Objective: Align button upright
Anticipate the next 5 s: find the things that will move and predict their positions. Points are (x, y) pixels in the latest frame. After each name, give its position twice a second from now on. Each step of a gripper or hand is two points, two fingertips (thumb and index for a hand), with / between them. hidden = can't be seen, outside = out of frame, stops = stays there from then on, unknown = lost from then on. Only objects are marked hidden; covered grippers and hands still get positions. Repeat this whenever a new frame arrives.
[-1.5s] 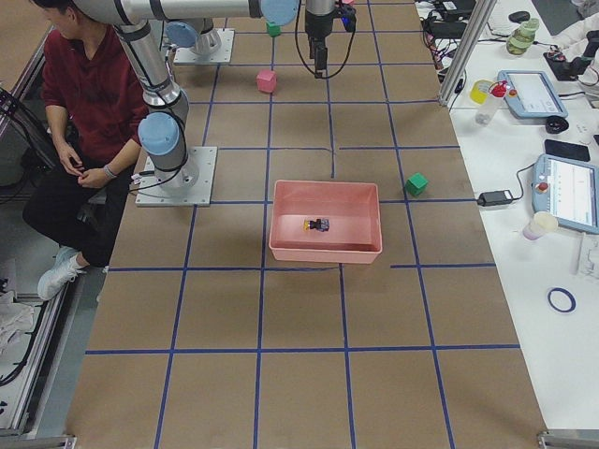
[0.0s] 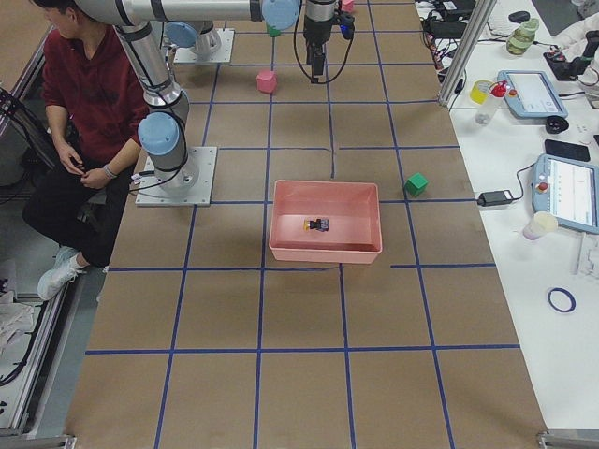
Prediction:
yellow-capped black push button: (317, 224) (317, 224) (317, 224) (317, 224) (317, 224) (317, 224) (317, 224) (323, 213) (332, 195) (340, 166) (347, 124)
robot's right gripper: (310, 65)/(314, 83) (315, 76)/(317, 95) (326, 125)/(328, 148) (329, 176)/(332, 200) (326, 198)/(328, 222) (322, 208)/(323, 232) (320, 214)/(320, 235) (322, 220)/(322, 230) (331, 205)/(331, 215) (347, 152)/(348, 162) (354, 108)/(355, 116)

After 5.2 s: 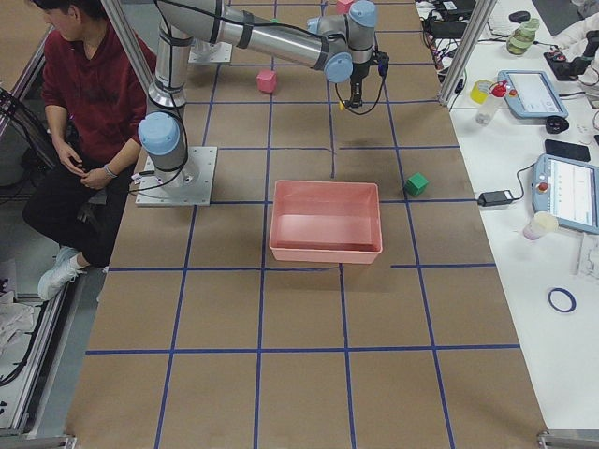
yellow-capped black push button: (350, 105) (349, 101) (347, 97) stops
robot's left gripper: outside outside outside outside outside outside outside/(300, 0) (308, 16)/(307, 26) (309, 36)/(308, 48) (315, 50)/(313, 64) (330, 66)/(331, 78)
robot's right gripper: (354, 100)/(354, 107) (350, 91)/(350, 99) (350, 88)/(349, 96) (350, 90)/(349, 97) (347, 87)/(348, 97) (349, 75)/(351, 92) (347, 76)/(348, 94) (331, 66)/(332, 86) (323, 68)/(325, 86) (319, 67)/(322, 85) (316, 68)/(320, 86)

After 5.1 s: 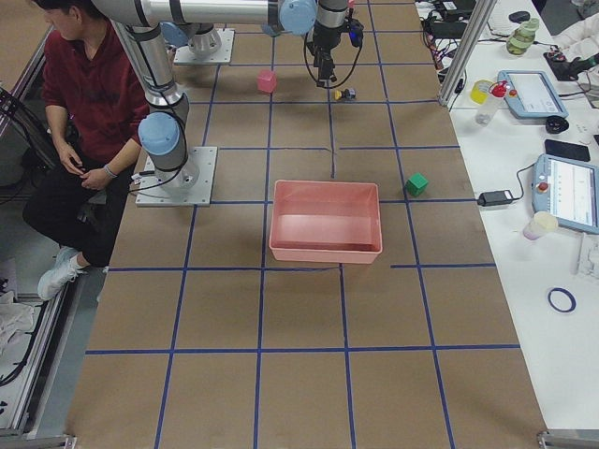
yellow-capped black push button: (345, 94) (345, 94) (345, 94) (346, 94) (349, 90) (345, 88) (338, 87) stops
hand on the left: (81, 164)/(82, 175) (81, 165)/(81, 174) (68, 168)/(67, 176) (54, 174)/(53, 181) (44, 187)/(43, 195) (42, 193)/(40, 200) (44, 192)/(41, 199) (46, 192)/(42, 199) outside outside outside
hand on the right: (81, 175)/(81, 183) (80, 175)/(80, 183) (79, 182)/(78, 190) (75, 190)/(73, 198) (61, 201)/(62, 210) (53, 204)/(56, 214) (50, 201)/(54, 211) (47, 199)/(52, 209) outside outside outside
robot's left gripper: (333, 69)/(335, 80) (341, 81)/(343, 92) (342, 86)/(344, 96) (341, 90)/(342, 97) (343, 90)/(344, 94) (349, 82)/(349, 87) (335, 77)/(334, 81) (324, 79)/(324, 83) (329, 85)/(329, 89) (332, 82)/(333, 86) (333, 85)/(334, 89)

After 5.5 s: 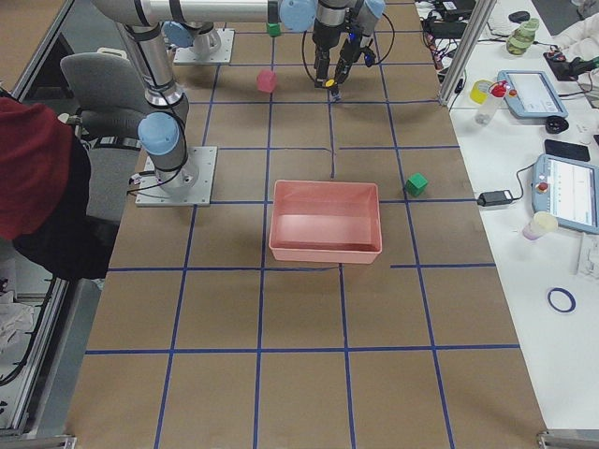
robot's left gripper: (333, 85)/(333, 89) (330, 86)/(331, 89) (334, 87)/(335, 91) (335, 86)/(335, 90) (334, 85)/(335, 89) (337, 85)/(339, 91) (344, 70)/(348, 80) (344, 23)/(346, 32) outside outside outside
robot's right gripper: (317, 70)/(318, 87) (323, 66)/(325, 83) (328, 63)/(330, 81) (328, 62)/(330, 79) (327, 64)/(329, 81) stops

